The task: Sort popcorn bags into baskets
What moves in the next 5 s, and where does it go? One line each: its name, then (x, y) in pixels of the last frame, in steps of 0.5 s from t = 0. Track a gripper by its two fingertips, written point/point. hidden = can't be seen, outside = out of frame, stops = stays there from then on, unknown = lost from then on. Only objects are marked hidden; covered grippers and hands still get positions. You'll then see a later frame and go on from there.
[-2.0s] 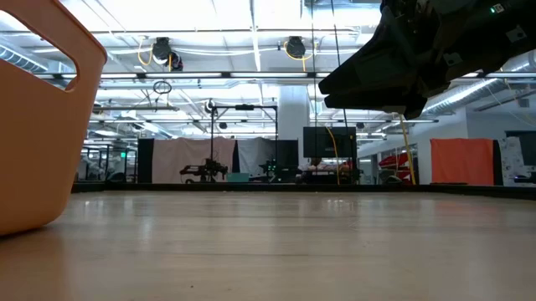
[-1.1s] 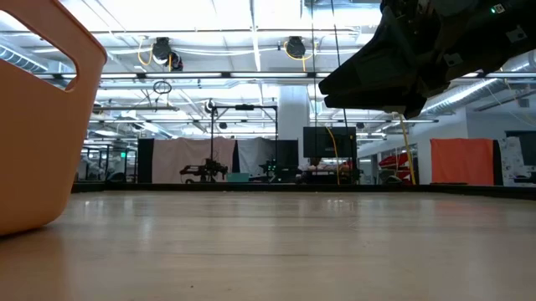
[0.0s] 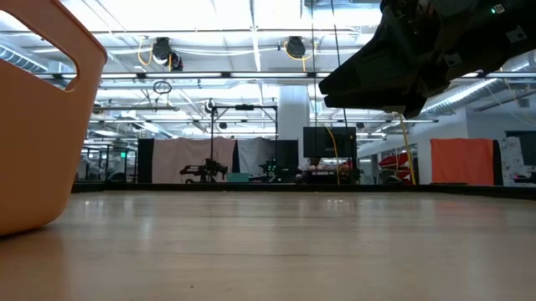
robot's left gripper: outside outside outside outside outside outside (123, 42)/(120, 40) (118, 54)/(115, 52) (118, 55)/(115, 53) (135, 75)/(133, 74) (132, 81)/(129, 80)
robot's right gripper: (321, 77)/(327, 91) (320, 75)/(326, 90) (320, 75)/(326, 90) (313, 22)/(317, 42) outside outside (424, 20)/(424, 20) (448, 16)/(448, 16) (429, 41)/(429, 41) (417, 65)/(417, 65) (430, 66)/(430, 66)

